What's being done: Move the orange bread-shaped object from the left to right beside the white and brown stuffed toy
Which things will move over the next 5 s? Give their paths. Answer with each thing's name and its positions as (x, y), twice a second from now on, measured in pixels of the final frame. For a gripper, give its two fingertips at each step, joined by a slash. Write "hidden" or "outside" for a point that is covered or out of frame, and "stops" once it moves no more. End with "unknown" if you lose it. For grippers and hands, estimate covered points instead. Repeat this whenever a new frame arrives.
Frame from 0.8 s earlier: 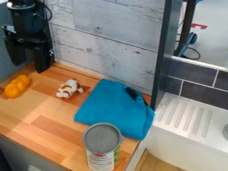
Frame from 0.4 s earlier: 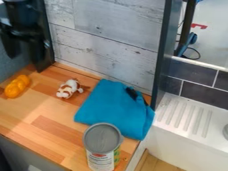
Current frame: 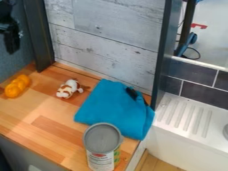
orange bread-shaped toy: (17, 86) (17, 86) (17, 86) (14, 84) (14, 84) (24, 80) (34, 76) (45, 77) (44, 84) (49, 84) (49, 84)
black robot gripper: (0, 48)/(12, 53) (0, 65)/(15, 69) (0, 79)/(17, 84) (1, 89)/(20, 91) (2, 91)/(19, 93) (13, 87)/(29, 89) (23, 83)/(39, 85) (34, 85)/(49, 87) (33, 90)/(47, 92) (36, 83)/(53, 86) (40, 75)/(59, 81)

